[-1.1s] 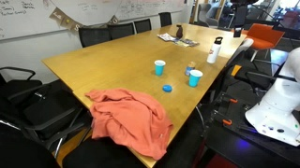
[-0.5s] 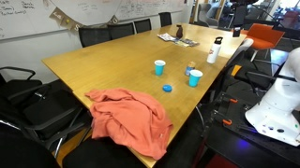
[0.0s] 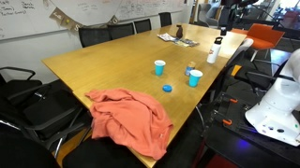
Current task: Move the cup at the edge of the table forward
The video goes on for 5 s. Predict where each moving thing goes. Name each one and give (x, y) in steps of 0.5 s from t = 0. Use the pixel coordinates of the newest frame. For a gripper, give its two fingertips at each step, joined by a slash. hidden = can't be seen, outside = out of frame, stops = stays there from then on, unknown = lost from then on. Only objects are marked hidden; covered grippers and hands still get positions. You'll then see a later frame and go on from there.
turquoise plastic cup: (195, 78) (195, 78) (195, 78) (195, 78) (195, 78) (195, 78) (195, 78) (195, 78) (195, 78) (192, 75) (189, 65)
gripper: (228, 30)/(223, 35) (213, 39)/(205, 43) (212, 45)/(203, 49) (208, 47)/(199, 51) (198, 57)/(190, 60) (195, 67)/(186, 69) (196, 72)/(187, 74) (196, 74)/(187, 76) (192, 75)/(188, 76) (189, 74)/(188, 74) (186, 60)/(186, 60)

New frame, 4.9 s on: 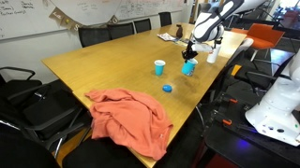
turquoise plastic cup: (189, 66) (185, 54) (183, 45) (182, 43) (181, 47) (180, 52) (179, 56) (178, 58) (176, 61) stops
gripper: (186, 63)/(186, 63) (182, 50)/(181, 50) (180, 41)/(179, 41) (181, 38)/(180, 38) (175, 43)/(175, 43) (176, 49)/(175, 49) (176, 54)/(175, 54) (174, 56)/(173, 56) (175, 58)/(173, 58) (175, 48)/(169, 50) (182, 35)/(174, 37)

